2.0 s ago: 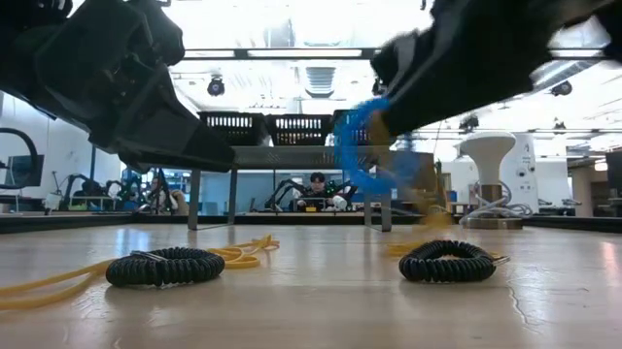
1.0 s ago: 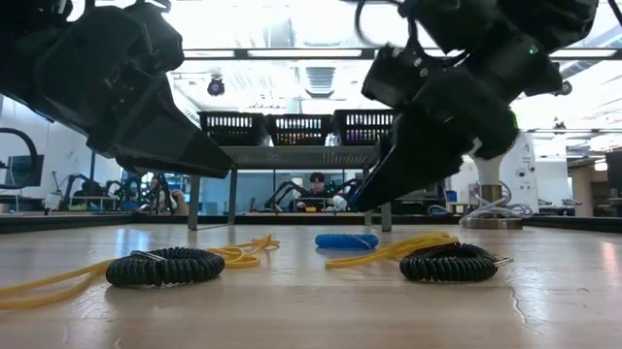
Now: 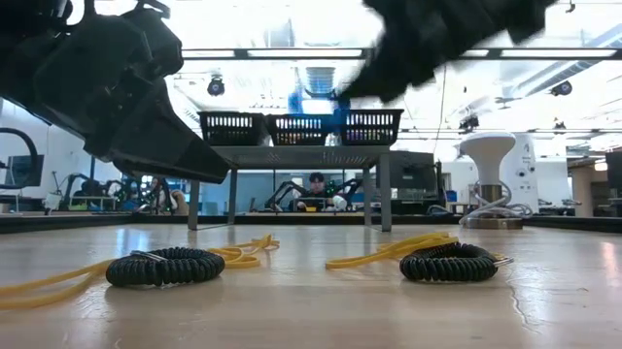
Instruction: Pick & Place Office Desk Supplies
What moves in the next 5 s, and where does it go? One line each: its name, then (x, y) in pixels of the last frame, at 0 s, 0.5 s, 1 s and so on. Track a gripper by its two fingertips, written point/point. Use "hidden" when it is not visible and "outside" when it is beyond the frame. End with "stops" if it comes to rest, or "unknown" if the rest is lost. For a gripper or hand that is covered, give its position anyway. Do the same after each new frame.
blue coiled wristband: (319, 105) (351, 84) (362, 131) stops
yellow rubber band: (387, 252) (387, 252) (387, 252) (387, 252) (387, 252) (384, 237) (365, 184) (326, 107) (302, 74) (301, 109) (300, 132)
yellow rubber band: (439, 247) (439, 247) (439, 247) (439, 247) (439, 247) (437, 239) (435, 231) (440, 240) (442, 245) stops
robot's left gripper: (224, 178)/(226, 172) (223, 179)/(225, 173) (222, 182)/(223, 177) (222, 182)/(223, 177) (224, 178)/(227, 173) (224, 179)/(227, 174) (221, 184)/(224, 179) (244, 140)/(249, 130) (237, 154)/(242, 147) (233, 160)/(238, 154) (233, 161)/(238, 155)
robot's right gripper: (332, 105)/(332, 106) (355, 88)/(355, 89) (356, 103)/(362, 105) (368, 71)/(364, 79) (449, 202)/(412, 205) (437, 270)/(413, 263) (385, 145)/(384, 145) (327, 67)/(327, 67) (309, 3)/(309, 3) (295, 73)/(295, 73) (302, 78)/(306, 79)

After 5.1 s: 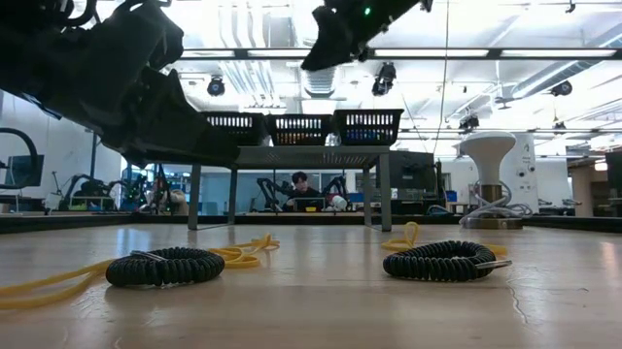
robot's left gripper: (233, 161)/(237, 155) (231, 164)/(236, 158) (240, 145)/(247, 136) (246, 168)/(254, 162) (242, 209)/(243, 212) (250, 197)/(252, 195) (246, 244)/(251, 248) (243, 237)/(244, 237) (260, 61)/(260, 61) (241, 106)/(241, 105) (219, 211)/(203, 207)
robot's right gripper: (302, 68)/(307, 70) (334, 46)/(329, 56) (409, 126)/(402, 132) (422, 158)/(414, 161) (397, 188)/(393, 188) (400, 195)/(395, 195) (395, 190)/(392, 190) stops

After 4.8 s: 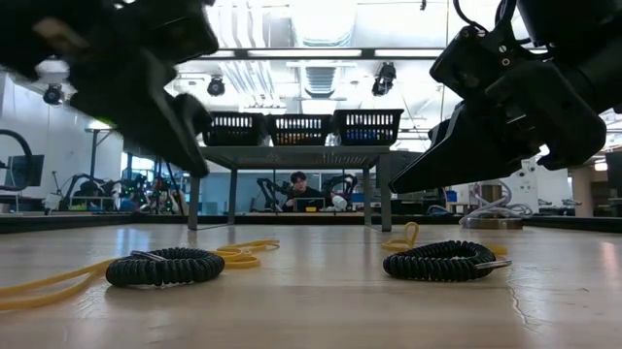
black coiled wristband: (441, 262) (441, 262) (441, 262) (441, 262) (441, 262) (441, 262) (441, 262) (439, 261) (436, 261) (408, 214) (339, 92)
yellow rubber band: (242, 248) (242, 248) (247, 223) (265, 183) (283, 144) (295, 125) (295, 136) stops
yellow rubber band: (112, 275) (112, 275) (105, 255) (111, 262) (118, 268) (121, 272) stops
robot's left gripper: (206, 174)/(193, 168) (229, 254)/(224, 253) (242, 204)/(242, 204) (290, 22)/(290, 22) (302, 52)/(302, 52) (283, 106)/(289, 107) (264, 84)/(272, 79) (229, 82)/(226, 69) (192, 139)/(189, 127) stops
robot's right gripper: (395, 189)/(392, 190) (395, 189)/(392, 190) (395, 190)/(392, 190) (395, 190)/(393, 190) (395, 190)/(392, 190) (395, 191)/(393, 191) (430, 180)/(411, 189) (462, 200)/(432, 207) (447, 249)/(422, 247) (407, 231)/(405, 230) (335, 80)/(336, 80)

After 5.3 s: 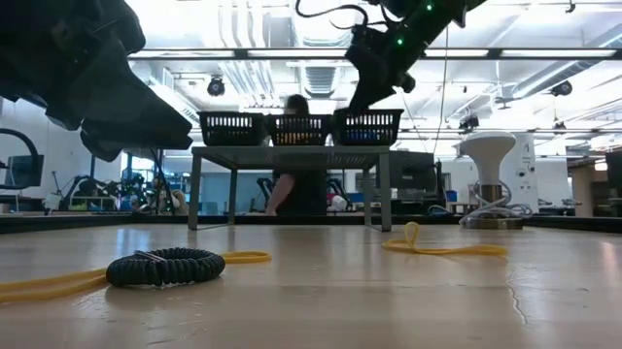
black coiled wristband: (352, 120) (363, 126) (363, 126) (363, 126) (363, 126) (363, 126) (363, 126) (363, 126) (363, 126) (363, 126) hidden
yellow rubber band: (442, 245) (442, 245) (442, 245) (442, 247) (441, 249) (426, 246) (353, 174) (295, 118) (297, 129) (297, 134) hidden
robot's left gripper: (190, 143)/(188, 130) (190, 144)/(188, 130) (191, 140)/(188, 126) (197, 110)/(190, 91) (215, 169)/(213, 163) (217, 170)/(214, 163) (218, 171)/(216, 165) (216, 175)/(213, 171) (214, 178)/(212, 174) (198, 169)/(191, 165) (32, 150)/outside
robot's right gripper: (349, 109)/(351, 109) (344, 85)/(350, 89) (381, 14)/(371, 30) (381, 190)/(371, 193) (407, 246)/(406, 240) (385, 235)/(385, 235) (279, 46)/(279, 46) (286, 104)/(287, 104) (282, 47)/(287, 52) (346, 62)/(339, 69) (288, 140)/(264, 155)

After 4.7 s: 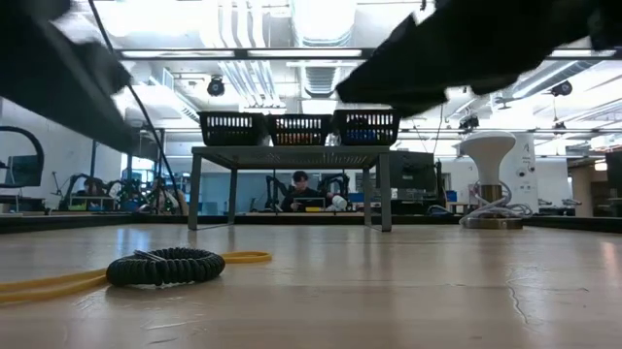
black coiled wristband: (165, 267) (165, 267) (165, 264) (171, 264) (246, 121) (348, 87) hidden hidden hidden hidden hidden
yellow rubber band: (121, 272) (121, 272) (120, 271) (120, 271) (120, 271) (120, 271) (120, 271) (120, 271) (120, 271) (120, 271) (145, 237)
robot's left gripper: (138, 149)/(118, 139) (30, 162)/outside (45, 208)/(8, 206) (59, 213)/(27, 210) (85, 194)/(62, 190) (142, 150)/(136, 144) (184, 143)/(188, 137) (184, 144)/(188, 138) (171, 157)/(160, 153) (174, 198)/(166, 195) (171, 255)/(164, 263)
robot's right gripper: (356, 83)/(343, 93) (208, 235)/(183, 232) (151, 241)/(141, 235) (178, 284)/(173, 275) (231, 103)/(230, 104) (346, 72)/(346, 72) (355, 105)/(357, 107) (350, 63)/(353, 71) (410, 32)/(400, 42) (413, 132)/(399, 131) (413, 129)/(399, 129)

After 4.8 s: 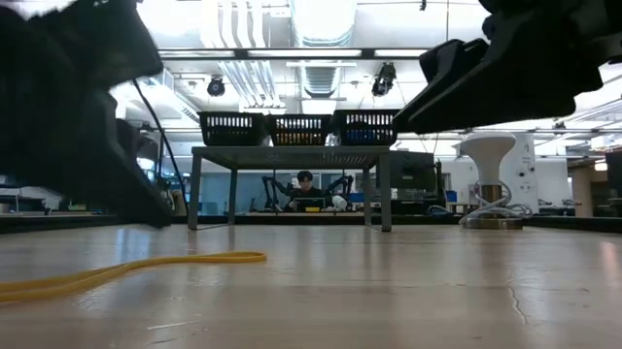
yellow rubber band: (120, 271) (184, 185) (254, 100) (322, 52) (300, 126) (300, 134) stops
robot's left gripper: (174, 218)/(168, 219) (162, 275)/(161, 276) (285, 38)/(285, 38) (314, 47)/(315, 47) (294, 115)/(298, 115) (279, 72)/(286, 68) (269, 52)/(272, 40) (251, 103)/(255, 94) (248, 108)/(252, 99) (247, 110)/(251, 101) (250, 102)/(253, 96)
robot's right gripper: (412, 130)/(397, 129) (412, 129)/(400, 128) (455, 143)/(447, 142) (450, 176)/(445, 173) (451, 177)/(445, 174) (458, 192)/(453, 188) (509, 96)/(505, 98) (570, 29)/(564, 32) (515, 74)/(512, 76) stops

